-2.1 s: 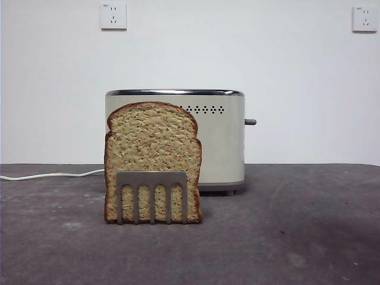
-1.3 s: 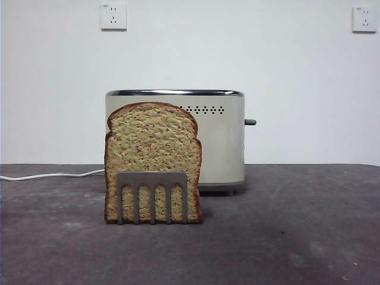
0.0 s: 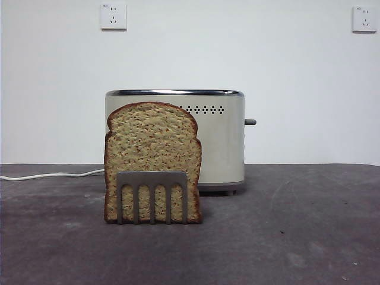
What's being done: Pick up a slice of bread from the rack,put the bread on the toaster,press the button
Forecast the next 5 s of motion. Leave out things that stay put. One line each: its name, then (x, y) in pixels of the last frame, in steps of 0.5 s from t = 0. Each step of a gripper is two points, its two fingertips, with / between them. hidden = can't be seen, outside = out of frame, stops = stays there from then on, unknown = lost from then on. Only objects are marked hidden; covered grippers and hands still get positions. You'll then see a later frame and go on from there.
slice of bread: (153, 164) (153, 164) (153, 164) (153, 164) (157, 133) (170, 41) (166, 13) (167, 53) (171, 84) (169, 107) (169, 107)
left gripper: outside outside (156, 116)/(154, 109) (156, 124)/(158, 117) (160, 93)/(160, 90) (167, 2)/(168, 0) outside (167, 24)/(167, 23) (174, 51)/(175, 50) (173, 44)/(178, 42) (157, 7)/(172, 6)
right gripper: outside outside outside outside outside outside outside outside outside (319, 24)/(321, 26) (272, 61)/(274, 63)

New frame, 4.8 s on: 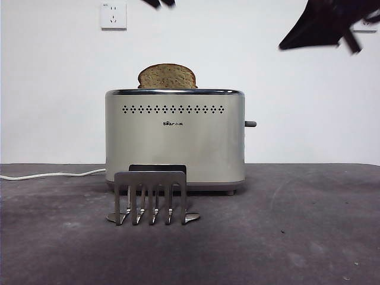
slice of bread: (169, 107) (169, 107) (169, 108) (169, 124) (169, 128) (169, 128) (168, 114) (167, 105) stops
grey toaster lever: (251, 124) (251, 124) (251, 125) (251, 143) (251, 147) (251, 147) (251, 132) (251, 122) stops
right gripper: (280, 47)/(282, 48) (259, 87)/(261, 88) (250, 115)/(252, 116) (249, 138)/(251, 138) (249, 142)/(251, 142) (249, 142)/(251, 142) (267, 68)/(270, 69) (291, 7)/(293, 9) outside outside outside

